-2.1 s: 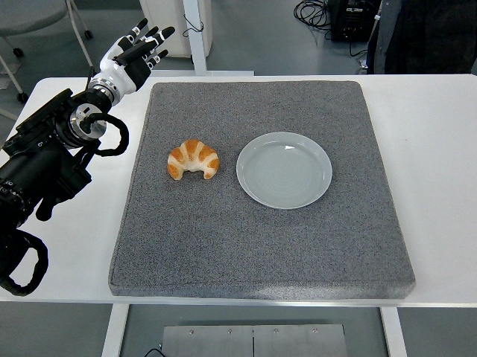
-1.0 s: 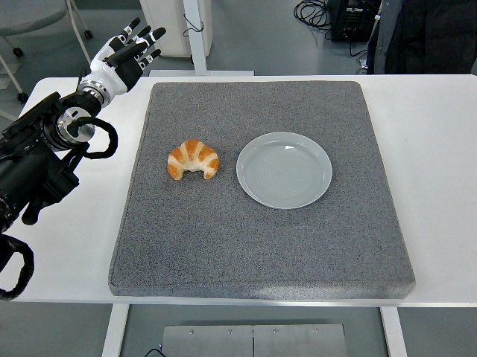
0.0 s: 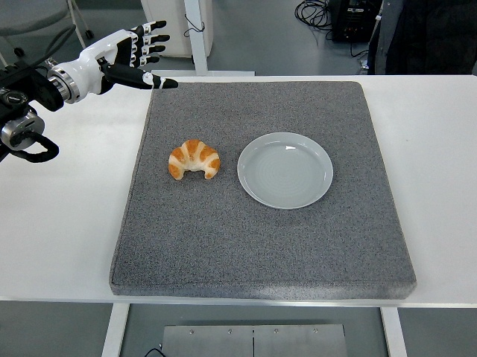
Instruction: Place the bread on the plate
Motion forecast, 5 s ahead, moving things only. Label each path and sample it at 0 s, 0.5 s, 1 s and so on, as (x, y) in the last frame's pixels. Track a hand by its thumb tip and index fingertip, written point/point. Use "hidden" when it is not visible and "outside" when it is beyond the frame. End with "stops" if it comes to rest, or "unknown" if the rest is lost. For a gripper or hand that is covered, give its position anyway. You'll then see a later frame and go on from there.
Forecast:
croissant: (193, 158) (193, 158) (193, 158) (193, 158) (193, 158) (193, 159) (193, 151) (193, 118) (192, 70) (213, 46) (261, 77)
black and white robot hand: (177, 84)/(165, 23) (177, 131)/(181, 64) (175, 167)/(199, 102) (184, 176)/(209, 114) (192, 177)/(215, 118) (196, 178)/(214, 132) (197, 167)/(211, 139) (198, 134)/(212, 106) (196, 88)/(212, 56) (217, 65)/(235, 32) (262, 96)/(285, 65)

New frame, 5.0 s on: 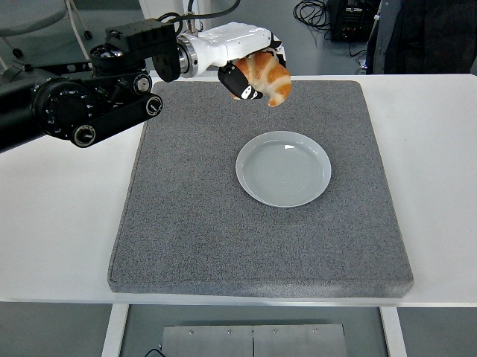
croissant: (261, 77) (276, 114) (283, 147) (276, 166) (272, 170) (271, 167) stops
black and white robot hand: (262, 96)/(285, 65) (274, 130)/(300, 104) (281, 160)/(307, 137) (274, 177)/(299, 157) (271, 182)/(298, 158) (269, 177)/(309, 137) (260, 157)/(305, 104) (254, 113)/(286, 52) (245, 61)/(230, 12) (219, 26)/(188, 2) (201, 13)/(172, 0)

